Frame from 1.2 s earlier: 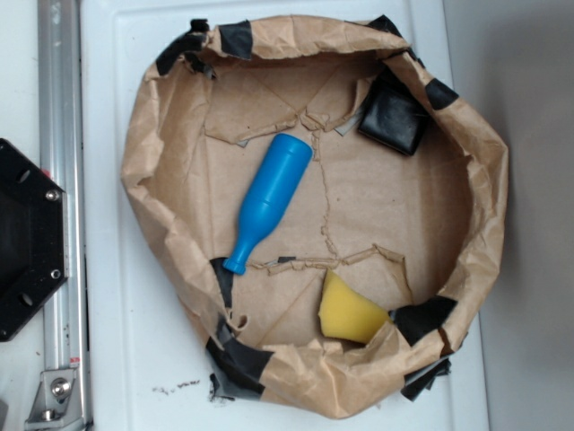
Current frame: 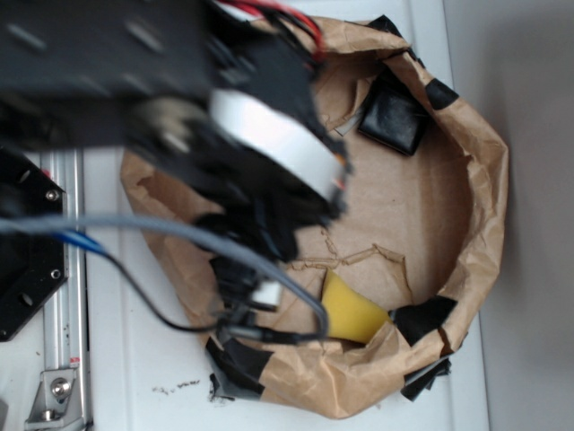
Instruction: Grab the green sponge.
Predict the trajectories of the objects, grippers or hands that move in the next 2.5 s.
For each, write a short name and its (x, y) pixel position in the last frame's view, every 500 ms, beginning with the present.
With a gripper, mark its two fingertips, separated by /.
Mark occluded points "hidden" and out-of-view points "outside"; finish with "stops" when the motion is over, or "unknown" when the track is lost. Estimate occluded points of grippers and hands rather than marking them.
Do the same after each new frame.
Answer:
yellow sponge: (350, 312) (350, 312) (352, 312) (354, 314) (357, 314) (361, 307)
black robot gripper: (240, 187)/(303, 221) (326, 213)/(396, 239) (317, 245)/(388, 272) (308, 271)/(379, 298) (321, 280)/(393, 304) (332, 287)/(393, 304)

